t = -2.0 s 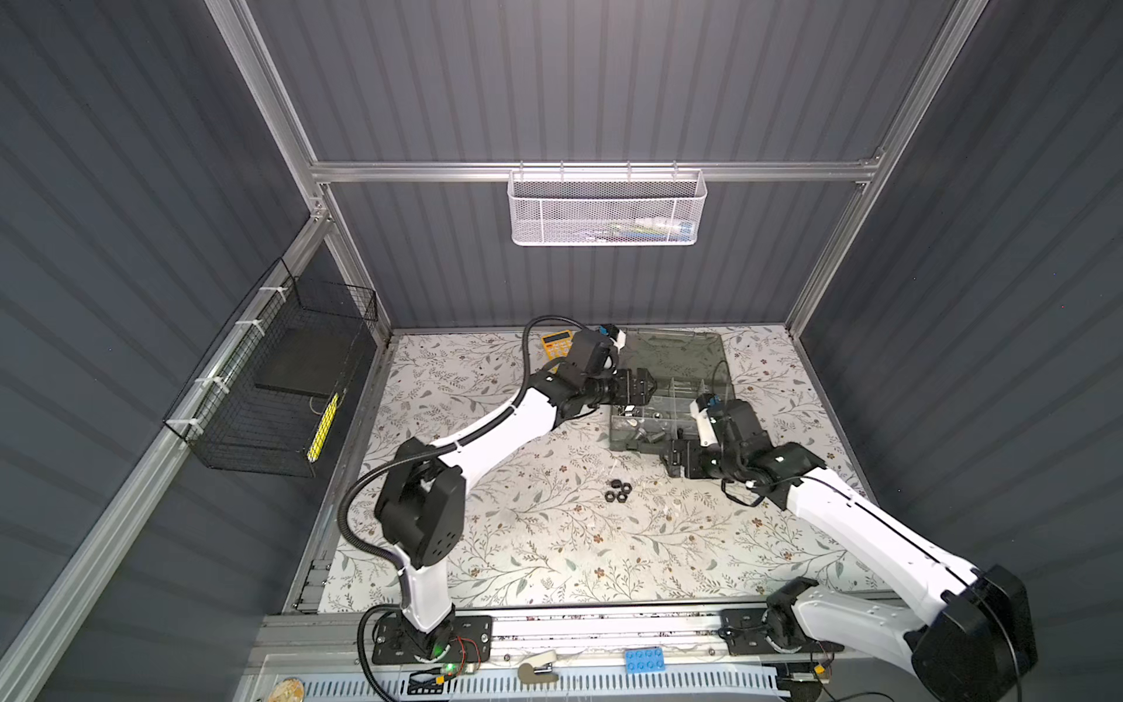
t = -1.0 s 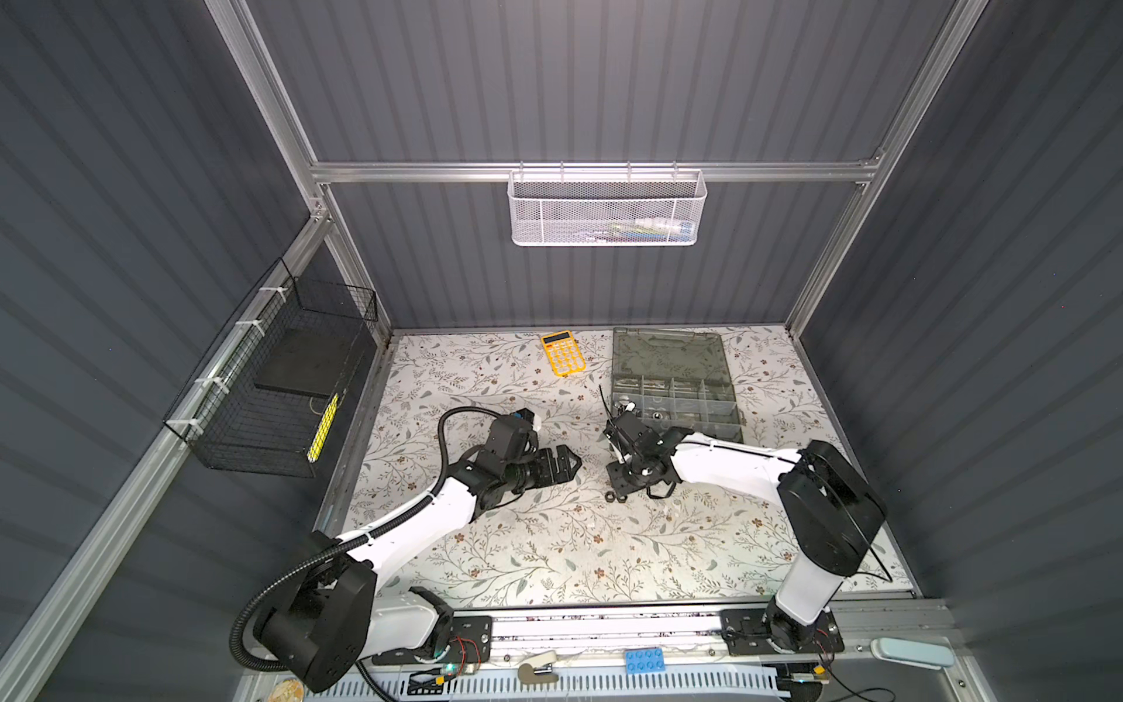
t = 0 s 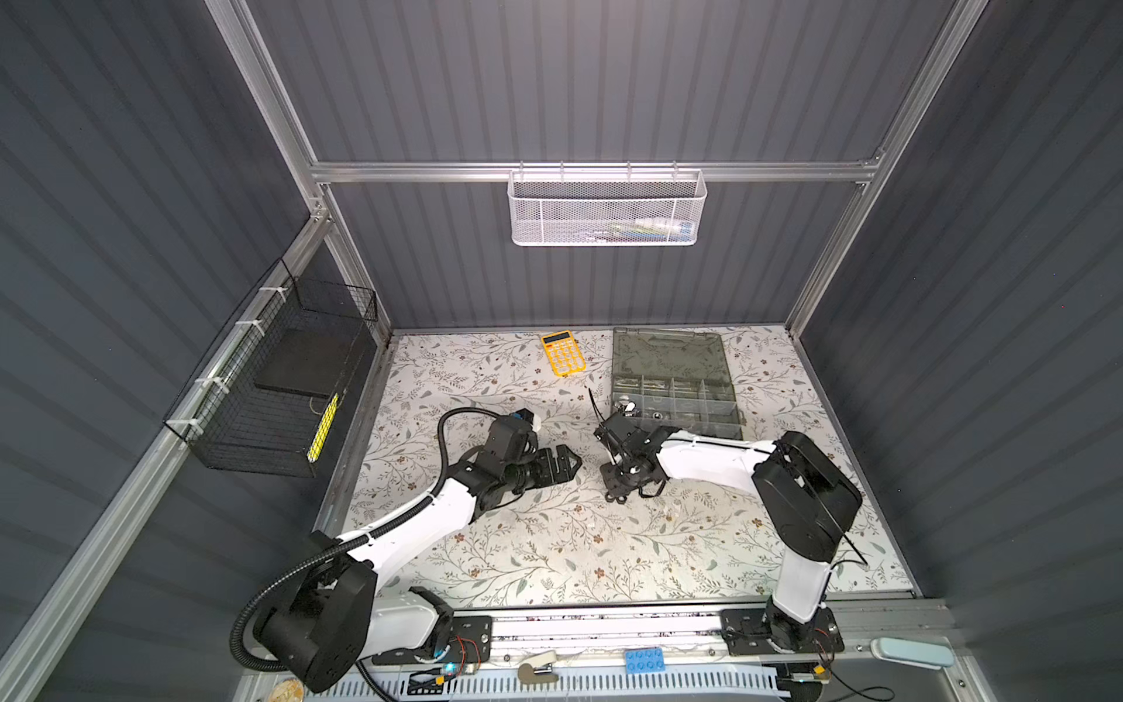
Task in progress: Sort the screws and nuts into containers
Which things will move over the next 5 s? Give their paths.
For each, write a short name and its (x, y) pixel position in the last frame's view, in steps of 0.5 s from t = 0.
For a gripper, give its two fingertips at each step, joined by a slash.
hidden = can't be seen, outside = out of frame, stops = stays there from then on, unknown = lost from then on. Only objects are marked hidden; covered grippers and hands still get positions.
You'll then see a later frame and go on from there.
robot's left gripper: (544, 471)/(579, 461) (561, 464)/(595, 455) (583, 466)/(618, 459) (583, 466)/(618, 460) (582, 468)/(617, 460) (573, 482)/(607, 474) (571, 479)/(606, 471) (571, 479)/(606, 471) (574, 482)/(608, 473) (600, 461)/(634, 454) (608, 459)/(642, 452)
robot's right gripper: (610, 480)/(618, 477) (650, 414)/(659, 414) (688, 404)/(697, 406) (680, 400)/(699, 404) (648, 436)/(676, 435) (620, 489)/(646, 485) (614, 482)/(632, 480) (620, 482)/(629, 480) (631, 476)/(639, 475) (686, 405)/(693, 407) (687, 406)/(696, 408)

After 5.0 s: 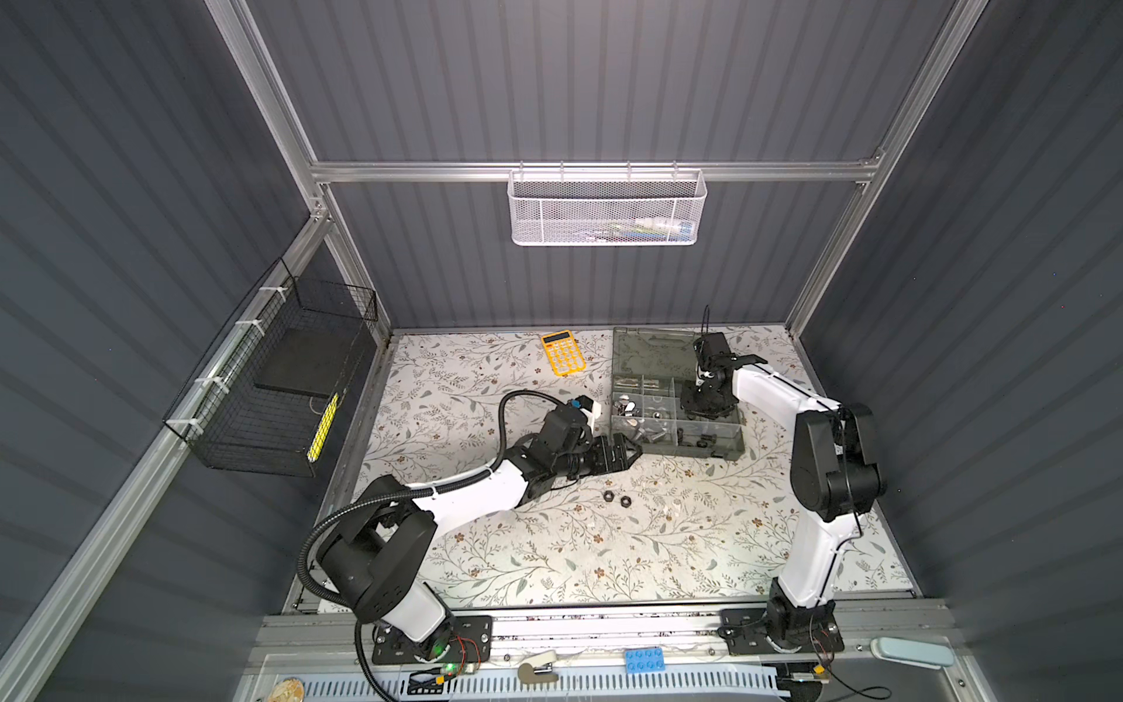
black nut: (625, 502) (625, 502) (625, 502) hidden hidden hidden hidden hidden hidden (695, 416) hidden
robot's left gripper: (608, 459)/(642, 452) (611, 453)/(645, 446) (588, 473)/(621, 465) (565, 479)/(593, 465) (566, 483)/(593, 468) (566, 482)/(593, 467) (583, 463)/(611, 449) (623, 436)/(652, 424) (624, 437)/(654, 425) (597, 456)/(626, 443) (554, 484)/(582, 468)
robot's right gripper: (687, 406)/(696, 408) (678, 399)/(702, 403) (641, 459)/(672, 454) (614, 504)/(641, 496) (618, 502)/(634, 497) (624, 498)/(632, 496) (645, 464)/(653, 463) (692, 398)/(699, 399) (686, 402)/(702, 404) (659, 402)/(685, 403) (614, 464)/(641, 456)

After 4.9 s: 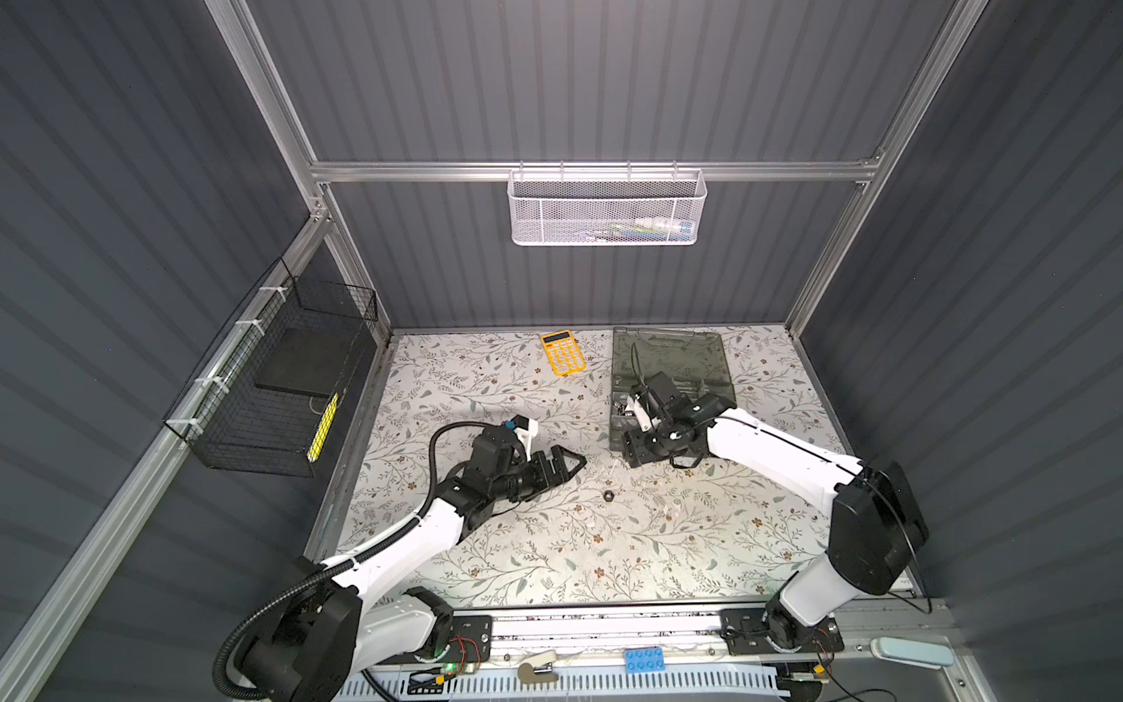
black nut: (609, 497) hidden hidden hidden hidden hidden hidden hidden (686, 416) stops
robot's left gripper: (557, 477)/(585, 462) (551, 484)/(578, 468) (551, 486)/(577, 470) (547, 491)/(575, 474) (587, 457)/(621, 449) (654, 424)/(690, 420) (657, 425)/(692, 421) (521, 385)/(559, 376) (424, 445)/(465, 434) (419, 438)/(460, 427) (424, 433)/(466, 425)
robot's right gripper: (622, 453)/(649, 446) (598, 490)/(622, 480) (598, 497)/(612, 490) (603, 493)/(610, 490) (637, 445)/(644, 444) (693, 396)/(700, 397) (685, 402)/(704, 407) (717, 384)/(760, 396) (750, 422)/(796, 436) (745, 420)/(791, 430) (741, 419)/(789, 427)

